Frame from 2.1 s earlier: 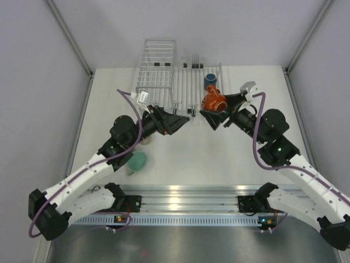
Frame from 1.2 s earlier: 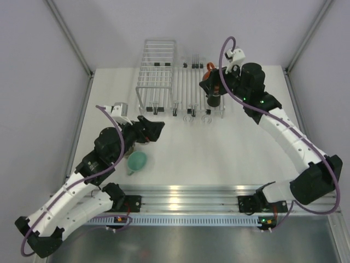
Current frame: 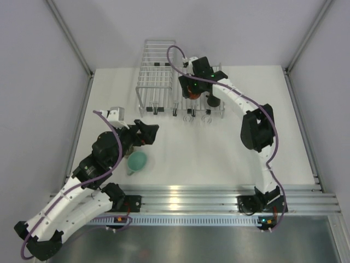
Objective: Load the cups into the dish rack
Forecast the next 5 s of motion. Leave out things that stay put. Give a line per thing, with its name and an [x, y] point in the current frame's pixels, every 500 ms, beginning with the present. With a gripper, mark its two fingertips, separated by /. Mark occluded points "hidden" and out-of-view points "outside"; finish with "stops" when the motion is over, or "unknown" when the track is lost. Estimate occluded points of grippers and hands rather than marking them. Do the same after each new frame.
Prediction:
robot's left gripper: [141, 125]/[157, 125] [140, 126]/[158, 126] [140, 126]/[157, 126] [140, 127]/[157, 127] [140, 127]/[157, 127] [140, 127]/[157, 127] [139, 127]/[156, 127] [139, 133]/[157, 132] [140, 140]/[158, 139] [143, 139]/[161, 139] [144, 135]/[161, 136]
robot's right gripper: [184, 96]/[198, 90] [185, 100]/[199, 94] [186, 102]/[199, 96] [185, 102]/[199, 96] [185, 102]/[199, 95] [183, 101]/[198, 93] [185, 89]/[201, 81] [199, 95]/[217, 86] [222, 98]/[245, 92] [231, 108]/[254, 103] [231, 112]/[254, 107]

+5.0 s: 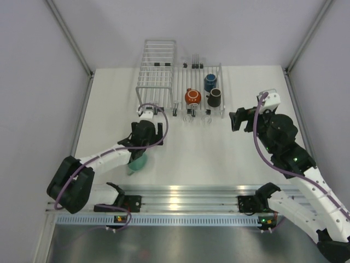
beige speckled cup: hidden hidden hidden hidden [172, 124] [181, 125] [183, 124] [183, 123] [183, 122] [188, 114] [194, 90]
robot's left gripper: [144, 135]/[161, 136] [151, 137]/[158, 137] [153, 136]/[155, 136] [156, 126]/[158, 126] [176, 120]/[177, 119] [182, 121]/[181, 121] [184, 120]/[184, 120] [184, 120]/[184, 120] [184, 119]/[183, 119] [186, 119]/[182, 117] [176, 107]/[181, 108]
robot's right gripper: [231, 112]/[254, 107] [232, 112]/[254, 107] [232, 113]/[254, 108] [229, 113]/[250, 109] [206, 122]/[219, 111] [189, 132]/[197, 115] [180, 136]/[188, 118] [179, 131]/[186, 114] [179, 128]/[184, 115] [182, 127]/[190, 115] [194, 88]/[205, 80]

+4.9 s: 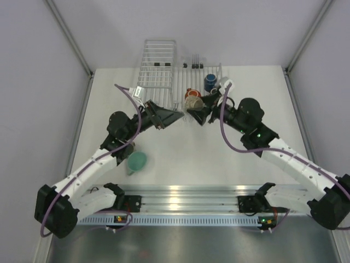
beige speckled cup: [194, 104] [194, 58] [192, 69] [193, 75] [195, 77] stops
robot's left gripper: [181, 113]/[184, 113] [165, 100]/[175, 101] [153, 98]/[163, 97] [151, 100]/[161, 100] [149, 100]/[159, 99] [148, 100]/[158, 99] [147, 99]/[157, 99] [146, 99]/[156, 98] [143, 102]/[153, 101] [136, 129]/[146, 128] [142, 147]/[155, 147]
robot's right gripper: [189, 108]/[199, 98] [187, 60]/[198, 55] [187, 68]/[197, 65] [187, 75]/[197, 72] [189, 76]/[200, 73] [191, 76]/[201, 72] [191, 76]/[202, 72] [190, 77]/[204, 71] [189, 72]/[205, 66] [198, 62]/[216, 56] [213, 77]/[233, 72]

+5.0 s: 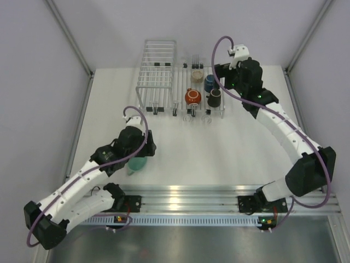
mint green mug: [137, 162] [137, 162] [137, 162] [137, 162] [147, 145] [171, 105] [186, 74] [196, 61] [200, 63] [202, 63] [202, 66]
robot's left gripper: [142, 147]/[155, 147] [141, 153]/[154, 151] [139, 159]/[153, 157] [143, 161]/[146, 161] [150, 155]/[151, 155] [180, 88]/[181, 88] [189, 53]/[188, 53] [192, 50]/[191, 49] [200, 53]/[200, 52] [203, 53]/[202, 52] [202, 56]/[201, 56]
robot's right gripper: [213, 77]/[233, 72] [218, 90]/[239, 86] [225, 99]/[246, 96] [226, 103]/[247, 98] [223, 104]/[243, 99] [207, 98]/[223, 89] [202, 69]/[210, 54] [196, 67]/[203, 54] [192, 64]/[199, 53] [187, 68]/[193, 57] [187, 70]/[193, 59]

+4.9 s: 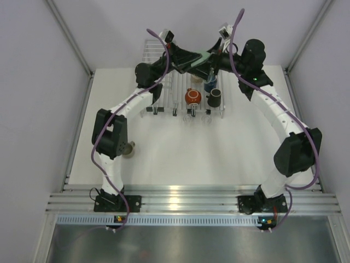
mint green mug: [202, 65] [202, 68] [202, 70] [202, 71] [202, 72] [203, 74] [201, 68] [195, 63] [197, 62] [200, 63] [201, 63]
robot's left gripper: [202, 55]/[201, 55] [202, 58]/[201, 57] [202, 60]/[201, 59] [202, 62]/[202, 61] [203, 63]/[202, 63] [203, 65]/[203, 64] [198, 58]/[198, 57] [193, 53]/[193, 52] [195, 52]/[194, 51] [198, 53]/[197, 52] [199, 53]/[198, 52]
robot's right gripper: [187, 70]/[193, 60] [189, 68]/[196, 57] [190, 70]/[196, 59] [191, 72]/[198, 60] [191, 73]/[199, 62] [193, 74]/[200, 63] [201, 75]/[210, 64] [205, 74]/[213, 65] [205, 70]/[212, 59] [199, 68]/[205, 57] [194, 66]/[200, 56]

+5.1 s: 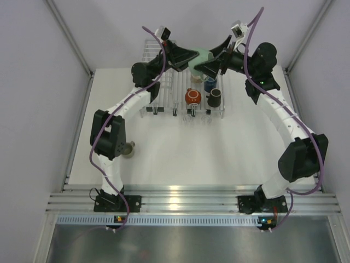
mint green mug: [201, 63] [202, 64] [203, 65] [204, 66] [207, 64] [206, 60] [207, 59] [209, 60] [209, 62] [209, 65] [210, 66]
robot's left gripper: [199, 53]/[199, 52] [202, 55]/[202, 54] [203, 56]/[201, 54] [203, 59]/[199, 55] [198, 63]/[196, 58] [179, 60]/[183, 56] [165, 67]/[172, 64] [164, 69]/[170, 66] [164, 71]/[171, 67] [166, 73]/[172, 69] [165, 75]/[171, 71]
robot's right gripper: [193, 67]/[199, 56] [191, 68]/[196, 58] [191, 68]/[197, 59] [192, 68]/[199, 59] [197, 68]/[205, 60] [196, 63]/[207, 59] [198, 60]/[212, 57] [199, 61]/[214, 60] [201, 59]/[215, 59] [201, 65]/[215, 65] [202, 67]/[216, 66]

